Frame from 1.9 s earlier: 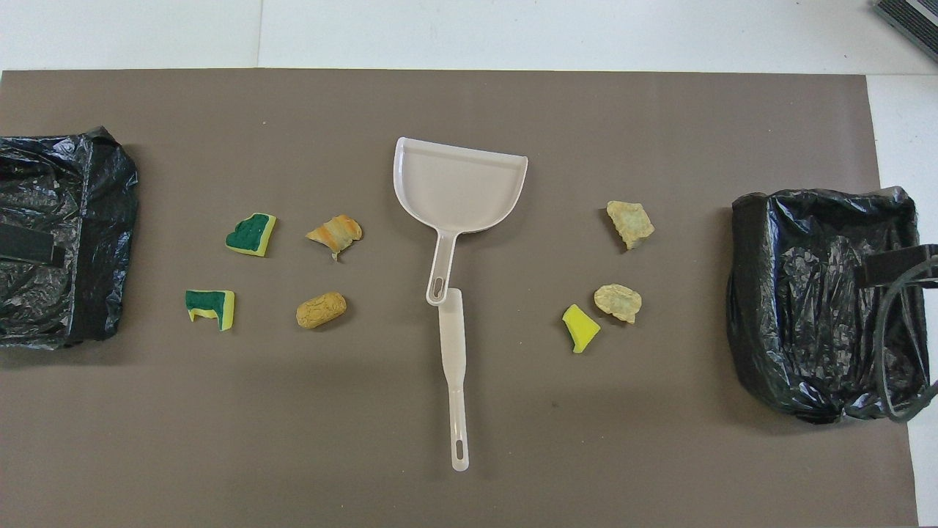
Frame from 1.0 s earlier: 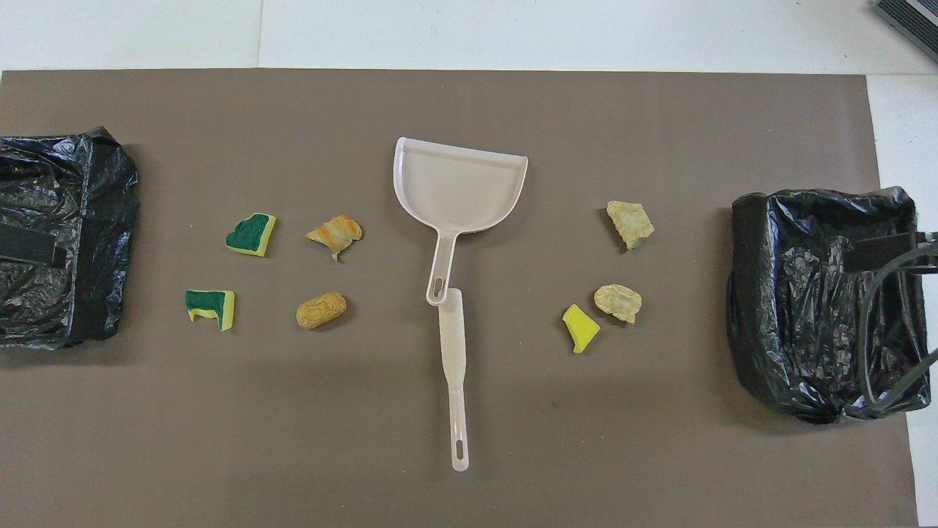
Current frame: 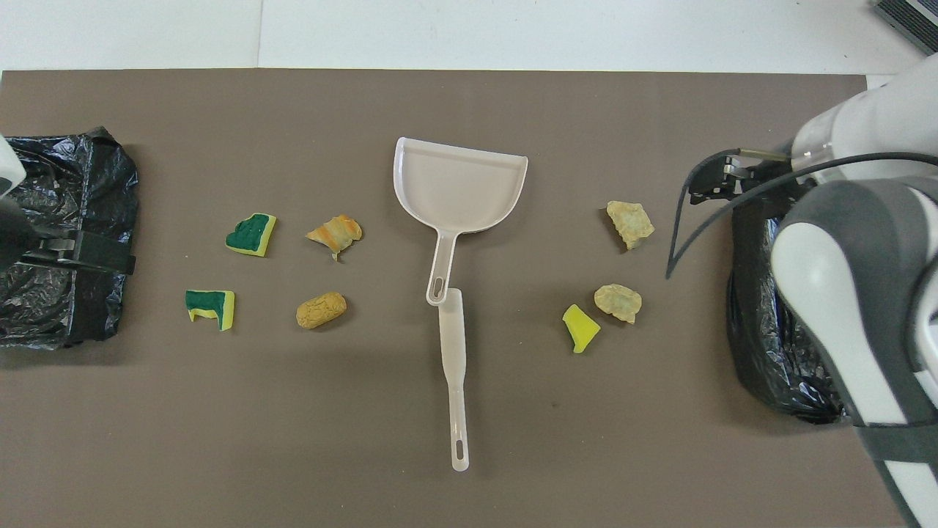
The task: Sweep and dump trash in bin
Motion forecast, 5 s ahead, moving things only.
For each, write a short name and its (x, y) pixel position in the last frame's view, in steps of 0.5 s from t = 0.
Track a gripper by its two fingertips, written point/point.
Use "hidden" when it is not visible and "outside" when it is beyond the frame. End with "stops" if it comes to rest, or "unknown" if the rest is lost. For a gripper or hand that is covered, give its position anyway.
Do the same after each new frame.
beige dustpan: (457, 205) (457, 205) (457, 205) (457, 205) (457, 205) (457, 205) (475, 199) (496, 188) (561, 159) (572, 194) (557, 224)
beige hand brush: (454, 378) (454, 378) (454, 378) (454, 378) (454, 378) (454, 378) (454, 378) (454, 378) (449, 375) (393, 331) (319, 288)
robot's left gripper: (135, 263)/(59, 258) (247, 271)/(181, 265) (331, 332)/(271, 324) (416, 388)/(361, 378) (474, 411)/(420, 399) (490, 411)/(442, 400) (483, 412)/(442, 405) (474, 413)/(445, 409) (467, 413)/(450, 411) (434, 390)/(418, 390) (336, 319)/(319, 322)
robot's right gripper: (763, 208)/(695, 196) (606, 220)/(549, 202) (528, 252)/(474, 232) (486, 270)/(434, 253) (474, 277)/(422, 263) (465, 284)/(416, 272) (456, 274)/(439, 269) (495, 246)/(476, 242) (621, 243)/(600, 248) (721, 237)/(707, 253) (665, 259)/(658, 278)

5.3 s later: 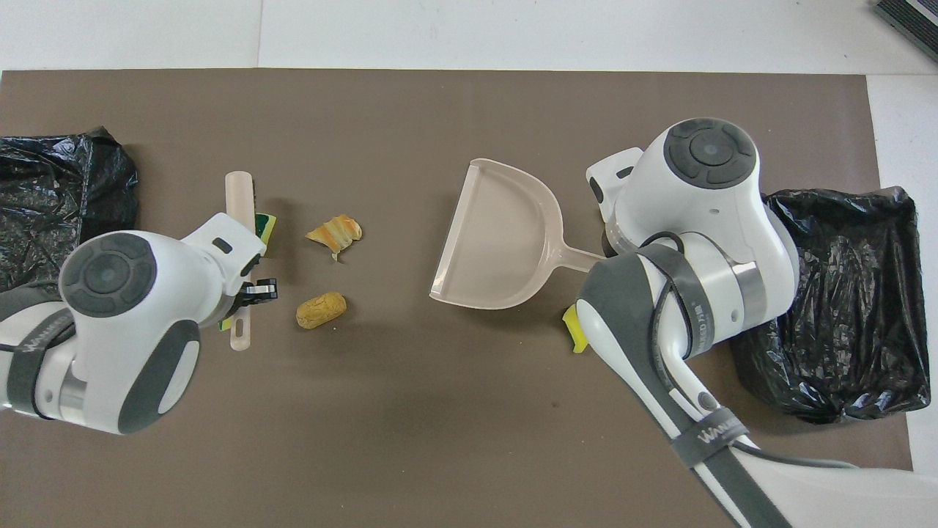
beige dustpan: (511, 239) (495, 244) (485, 256) (473, 283) stops
beige hand brush: (240, 260) (194, 256) (185, 270) (244, 309) (318, 309) (376, 319) (407, 324) (351, 326) (361, 330) (389, 343) (413, 360)
green and yellow sponge wedge: (252, 235) (252, 235) (252, 235) (273, 233) (351, 229) (378, 245) (391, 266) (391, 273) (397, 270) (433, 269) (473, 270)
notched green and yellow sponge piece: (211, 307) (211, 307) (222, 308) (275, 313) (337, 321) (365, 322) (377, 317) (375, 317) (390, 316) (431, 315) (477, 315)
striped croissant piece: (336, 235) (336, 235) (336, 235) (345, 234) (385, 230) (408, 217) (415, 204) stops
golden brown nugget: (321, 309) (321, 309) (321, 309) (329, 313) (363, 332) (377, 340) hidden (388, 386) (390, 386) hidden hidden
robot's left gripper: (246, 293)/(229, 295) (173, 310)/(155, 312) (205, 345)/(189, 350) (267, 333)/(251, 336) (344, 344)/(329, 345) (423, 361)/(408, 359) (444, 362)/(428, 362) (375, 349)/(359, 357) (374, 363)/(358, 368) (438, 373)/(422, 373) (433, 392)/(416, 396)
robot's right gripper: (613, 260)/(607, 279) (583, 279)/(577, 297) (575, 297)/(571, 315) (568, 296)/(564, 314) (565, 298)/(560, 316) (566, 298)/(561, 315) (565, 298)/(560, 315) (570, 294)/(567, 312) stops

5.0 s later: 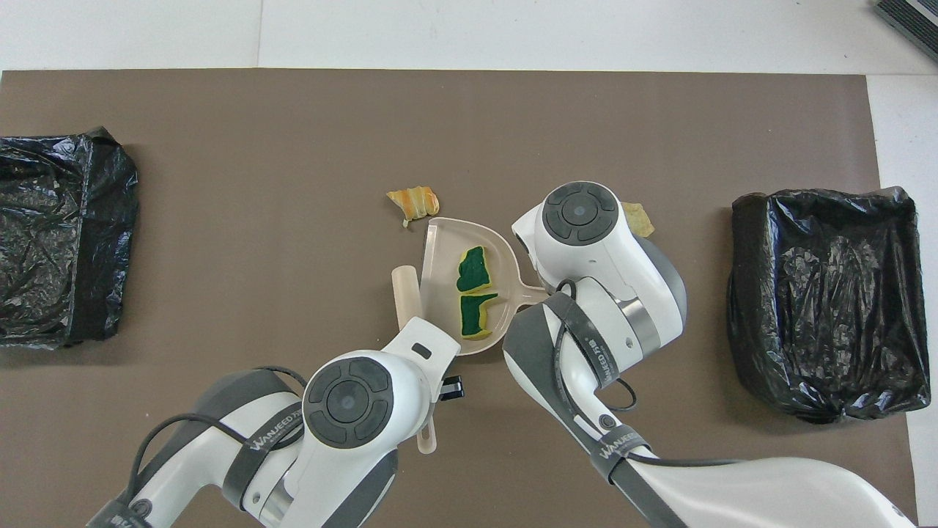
beige dustpan: (476, 287) (482, 295) (486, 296) (487, 296) (487, 296) (487, 296) (489, 286) (491, 273) stops
beige hand brush: (415, 358) (372, 402) (366, 416) (389, 409) (416, 380) (426, 342) (401, 280) (371, 221) (364, 211) (367, 233) (400, 297)
green and yellow sponge wedge: (473, 270) (473, 274) (477, 274) (478, 274) (478, 274) (479, 274) (488, 268) (497, 260) (496, 260) (495, 260) (504, 268)
striped croissant piece: (415, 204) (415, 204) (415, 204) (415, 204) (415, 204) (415, 204) (415, 204) (415, 204) (415, 204) (429, 212) (450, 234)
golden brown nugget: hidden hidden (391, 383) (400, 366) (416, 330) (438, 291) (459, 268) (471, 252) (469, 251) (467, 251) (478, 258)
robot's left gripper: (435, 389)/(418, 393) (406, 424)/(392, 436) (413, 432)/(404, 449) (458, 429)/(451, 445) (450, 391)/(438, 402) (456, 365)/(441, 369) (392, 315)/(376, 316) (375, 253)/(360, 251) (342, 253)/(329, 246) (374, 312)/(363, 302) (385, 360)/(375, 347)
robot's right gripper: (571, 291)/(569, 309) (573, 281)/(574, 300) (578, 275)/(580, 294) (578, 275)/(580, 294) (578, 275)/(580, 294) (578, 275)/(580, 294) (582, 282)/(581, 300) (587, 301)/(580, 318) stops

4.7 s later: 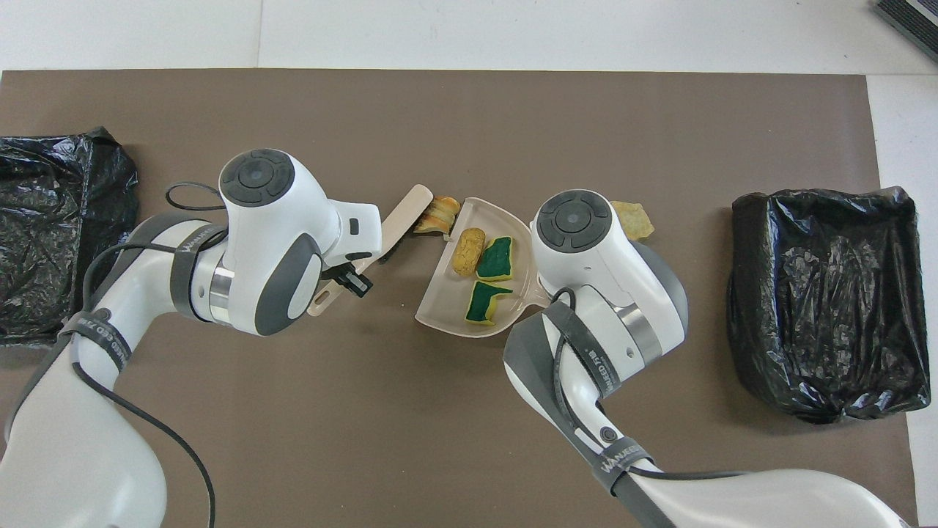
beige dustpan: (490, 273) (490, 273) (497, 269) (525, 251) (623, 212) (761, 213) (899, 284) (923, 317) (927, 318) (927, 305) (921, 289)
beige hand brush: (371, 249) (418, 325) (398, 320) (317, 286) (353, 337) (397, 414) (413, 440) stops
green and yellow sponge wedge: (495, 260) (510, 272) (517, 269) (545, 251) (644, 222) (782, 224) hidden hidden (928, 305) (923, 288) (915, 275)
notched green and yellow sponge piece: (487, 302) (489, 308) (495, 304) (519, 289) (611, 260) (745, 259) (904, 333) (915, 359) (899, 358) (848, 341) (840, 339)
striped croissant piece: (437, 217) (458, 244) (465, 240) (489, 220) (585, 184) (723, 179) (882, 255) (825, 294) (795, 301) stops
golden brown nugget: (467, 251) (485, 262) (491, 258) (517, 239) (615, 206) (753, 204) (910, 280) (894, 308) (832, 327) (810, 332) (811, 331)
robot's left gripper: (381, 334)/(371, 323) (381, 370)/(371, 357) (342, 345)/(326, 338) (317, 327)/(300, 327) (390, 413)/(373, 415) (426, 473)/(410, 475) (430, 486)/(414, 488) (434, 488)/(419, 490) (443, 473)/(411, 479) (427, 382)/(372, 399) (366, 322)/(307, 337)
robot's right gripper: (585, 305)/(577, 321) (585, 304)/(577, 321) (592, 298)/(584, 315) (650, 284)/(641, 302) (780, 266)/(770, 284) outside outside outside outside outside outside

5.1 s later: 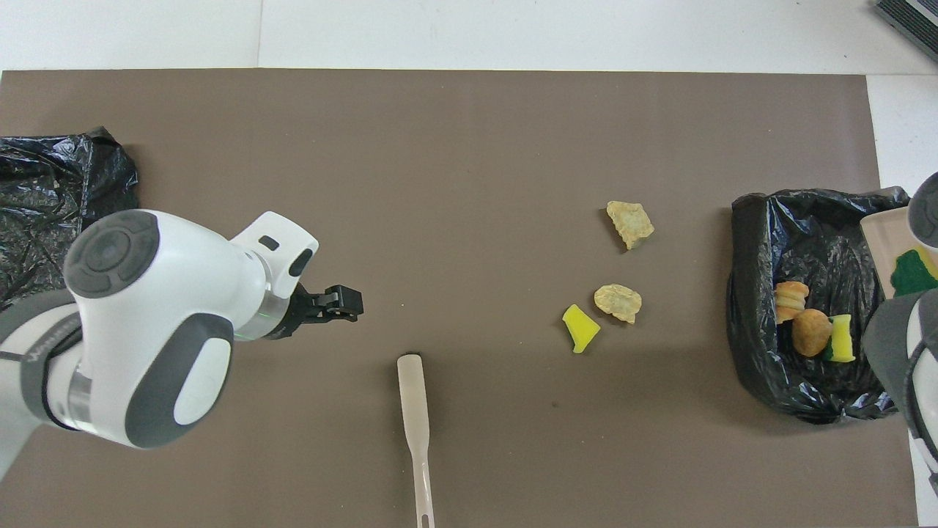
beige dustpan: (920, 287) (918, 290) hidden (904, 279) (825, 242) (742, 211) (594, 194) (483, 193) (429, 203) (416, 211) (416, 211)
green and yellow sponge wedge: (915, 274) (913, 281) (872, 288) (850, 291) hidden hidden hidden (850, 290) stops
robot's left gripper: (355, 314)/(297, 329) (272, 248)/(210, 257) (188, 235)/(119, 238) (115, 243)/(39, 240) (139, 244)/(63, 238) (139, 250)/(63, 243) (134, 253)/(57, 246) (145, 257)/(67, 248) (161, 259)/(84, 248) (162, 259)/(85, 248) (176, 239)/(101, 229)
robot's right gripper: outside outside outside outside outside (795, 296)/(771, 308) (553, 283)/(530, 284) (450, 281)/(430, 282) (438, 280)/(419, 281) (440, 276)/(407, 277) (482, 288)/(421, 289)

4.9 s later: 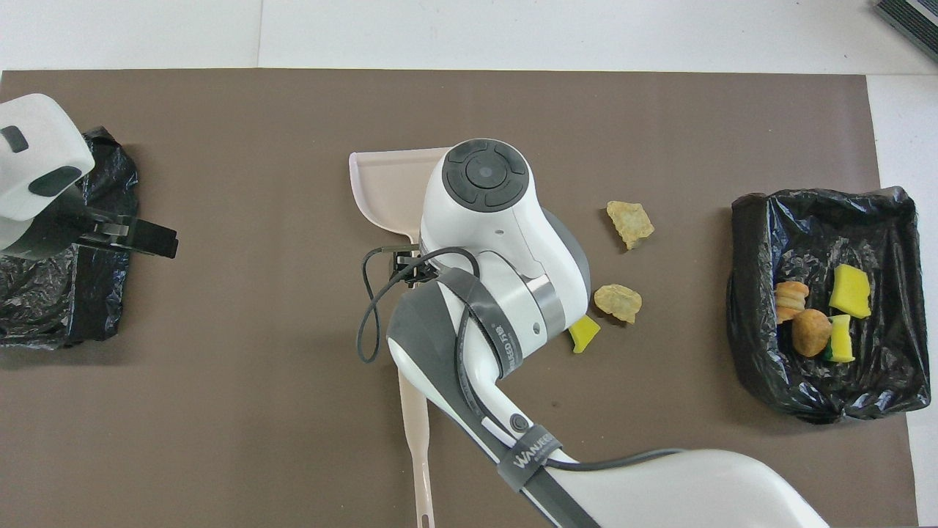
beige dustpan: (416, 211) (416, 211) (416, 211) (416, 211) (416, 211) (416, 211) (416, 211) (416, 211) (420, 206) (403, 196) (371, 180)
beige hand brush: (418, 444) (418, 444) (418, 444) (418, 444) (429, 441) (447, 420) (606, 358) (658, 355) (686, 367) (642, 369) (614, 352)
yellow sponge scrap: (580, 327) hidden (580, 327) (580, 327) (580, 327) (580, 327) (580, 327) (580, 327) (580, 327) (575, 330) (553, 327)
pale oval bread piece: (617, 302) (617, 302) (617, 302) (617, 302) (617, 302) (617, 302) (617, 302) (617, 302) (617, 302) (591, 305) (559, 297)
robot's left gripper: (169, 245)/(93, 234) (245, 210)/(179, 199) (375, 207)/(317, 198) (437, 256)/(384, 250) (437, 265)/(391, 265) (440, 272)/(396, 272) (441, 270)/(400, 270) (432, 273)/(414, 273) (426, 269)/(408, 269) (407, 255)/(389, 255) (373, 244)/(354, 243)
robot's right gripper: (473, 278)/(414, 279) (477, 391)/(415, 398) (455, 478)/(396, 487) (458, 496)/(412, 503) (445, 485)/(429, 487) (499, 449)/(481, 449) (607, 408)/(589, 406) (701, 405)/(682, 406) (715, 413)/(697, 415) (658, 416)/(642, 418) (594, 407)/(578, 408)

